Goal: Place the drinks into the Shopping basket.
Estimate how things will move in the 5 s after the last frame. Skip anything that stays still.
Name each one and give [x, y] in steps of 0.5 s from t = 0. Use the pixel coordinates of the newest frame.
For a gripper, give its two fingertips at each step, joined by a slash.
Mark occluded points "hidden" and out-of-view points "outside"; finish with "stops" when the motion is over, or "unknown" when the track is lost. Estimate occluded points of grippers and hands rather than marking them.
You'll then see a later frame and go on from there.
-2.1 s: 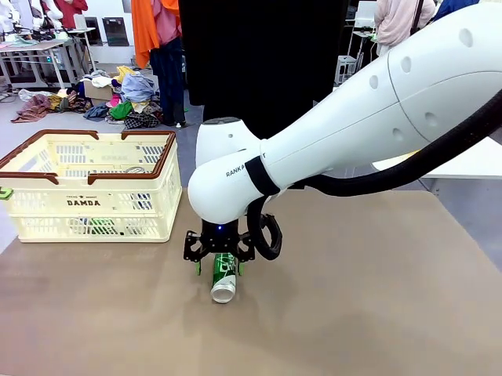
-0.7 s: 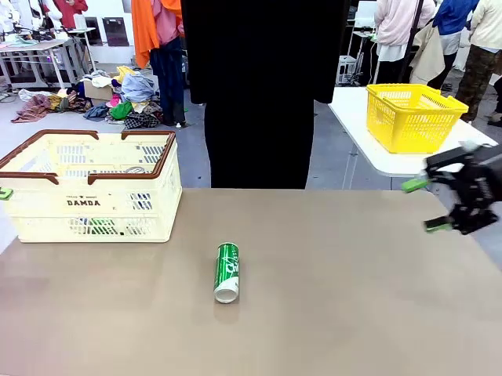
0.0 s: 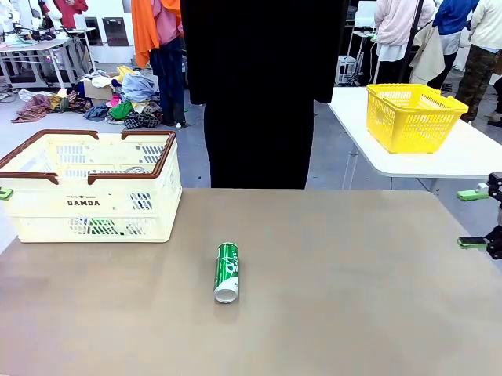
green and white soda can: [227, 273] [227, 273] [227, 273] [227, 273] [227, 273] [227, 273] [227, 273] [227, 273] [227, 273] [225, 269] [212, 237]
robot's left gripper: outside/[9, 194] outside/[9, 194] [87, 145]/[77, 179] [212, 198]/[175, 202] [241, 246]/[204, 236] [247, 246]/[210, 237] [249, 257]/[212, 248] [250, 278]/[213, 273] [248, 284]/[211, 280] [244, 282]/[221, 280] [228, 266]/[215, 264]

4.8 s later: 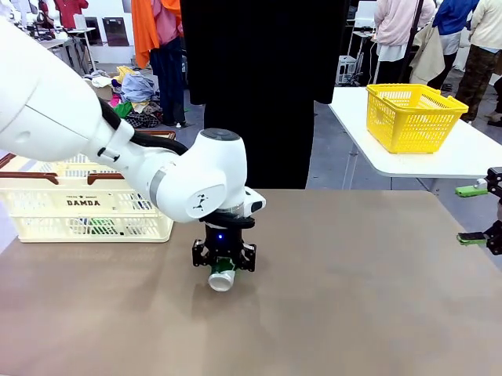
green and white soda can: [224, 264] [195, 196] [128, 116] [107, 139] [91, 140] [75, 141] [68, 151] [67, 165] [67, 180] hidden hidden
robot's left gripper: [236, 280]/[220, 278] [207, 212]/[193, 209] [139, 129]/[125, 127] [120, 150]/[107, 148] [128, 145]/[114, 142] [92, 146]/[80, 145] [86, 167]/[75, 167] [77, 181]/[67, 183] [79, 185]/[68, 187] [85, 181]/[61, 185] [87, 174]/[59, 178]

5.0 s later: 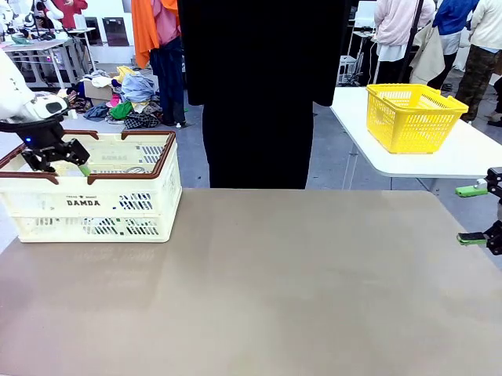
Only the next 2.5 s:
robot's left gripper: [87, 174]/[59, 178] [87, 112]/[61, 125] [28, 66]/[18, 104] outside outside outside

